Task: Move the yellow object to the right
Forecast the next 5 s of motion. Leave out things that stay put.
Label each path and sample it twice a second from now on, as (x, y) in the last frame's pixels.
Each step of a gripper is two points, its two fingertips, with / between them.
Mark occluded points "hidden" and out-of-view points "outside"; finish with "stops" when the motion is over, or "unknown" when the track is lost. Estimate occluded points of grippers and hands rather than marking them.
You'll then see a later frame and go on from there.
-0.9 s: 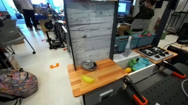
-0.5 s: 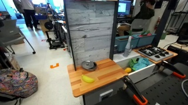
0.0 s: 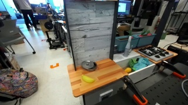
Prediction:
yellow toy banana: (88, 79) (88, 79) (88, 79) (88, 79) (88, 79) (89, 77) (93, 73) (103, 66) (113, 64) (115, 67) (114, 67)
gripper: (148, 26)/(137, 28) (126, 50)/(115, 54) (110, 68)/(99, 73) (98, 73)/(88, 78) (91, 77)/(84, 81) (89, 76)/(86, 78) (91, 75)/(88, 77) (102, 64)/(99, 65) (113, 63)/(111, 64) (114, 66)/(111, 67) (114, 66)/(108, 67)

